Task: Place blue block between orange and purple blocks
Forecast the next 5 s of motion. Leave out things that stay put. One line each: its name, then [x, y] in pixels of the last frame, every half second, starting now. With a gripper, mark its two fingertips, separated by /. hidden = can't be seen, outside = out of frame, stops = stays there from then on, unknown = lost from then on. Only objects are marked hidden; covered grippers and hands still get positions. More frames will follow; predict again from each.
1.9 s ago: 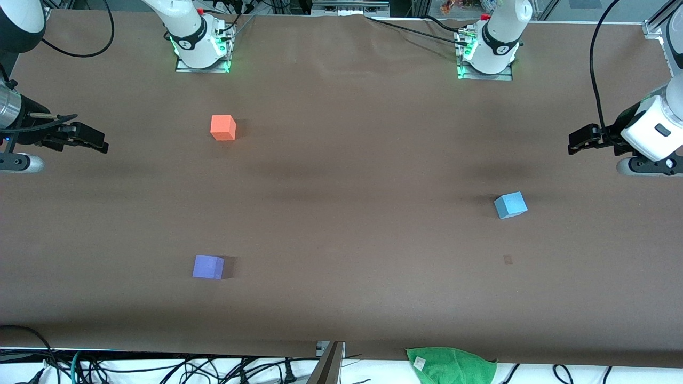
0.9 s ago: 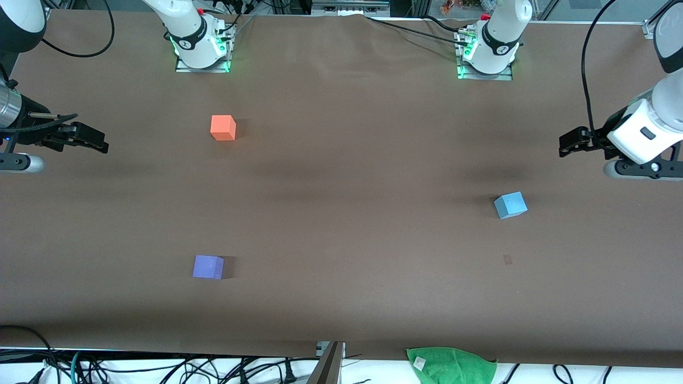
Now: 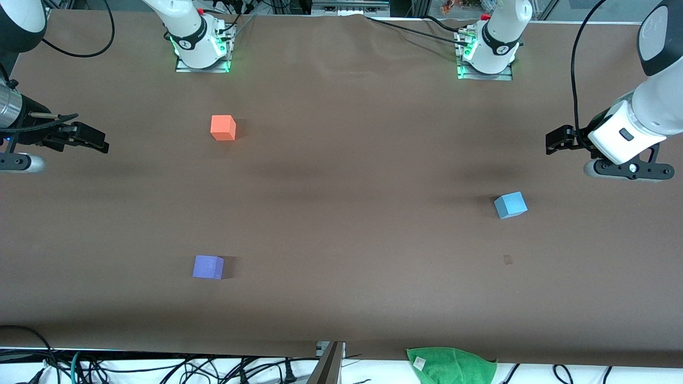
light blue block: [510, 205] [510, 205] [510, 205] [510, 205] [510, 205] [509, 205] [509, 206] [499, 206] [444, 204] [386, 197] hidden
robot's left gripper: [549, 150]/[590, 154] [549, 150]/[591, 154] [547, 153]/[588, 156] [530, 180]/[566, 182] [513, 199]/[543, 196] [503, 205]/[531, 201] [498, 210]/[524, 207] [498, 210]/[515, 209] [447, 206]/[465, 208] [373, 196]/[391, 196] [333, 191]/[350, 188]

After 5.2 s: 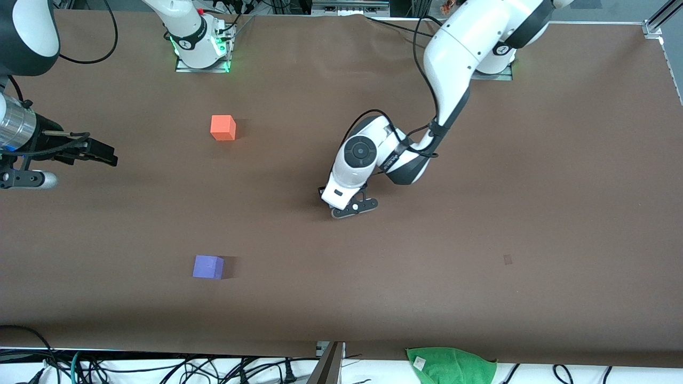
robot's left gripper: [329, 197]/[345, 193] [323, 200]/[349, 194] [353, 221]/[382, 211] [441, 171]/[481, 166] [550, 140]/[592, 140] [546, 133]/[585, 131] [545, 139]/[583, 137] [552, 143]/[590, 141] stops
robot's right gripper: [76, 161]/[114, 162] [85, 164]/[123, 165] [128, 170]/[166, 167] [200, 176]/[235, 171] [267, 186]/[298, 180] [305, 190]/[334, 182] [317, 191]/[344, 182] [319, 191]/[346, 183] [322, 193]/[348, 185] [324, 196]/[350, 188] [329, 198]/[345, 192]

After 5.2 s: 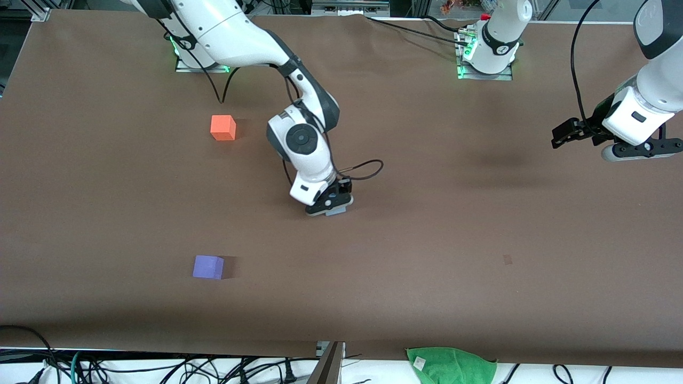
light blue block: [334, 202] [293, 199] [251, 197] [210, 194] stops
robot's right gripper: [325, 202]/[342, 197] [260, 210]/[278, 206] [196, 202]/[216, 200] [198, 193]/[216, 192] [202, 193]/[219, 192] [199, 194]/[223, 193] [167, 195]/[201, 193] [112, 188]/[151, 186] [83, 167]/[125, 163] [66, 141]/[109, 137] [70, 128]/[113, 126]

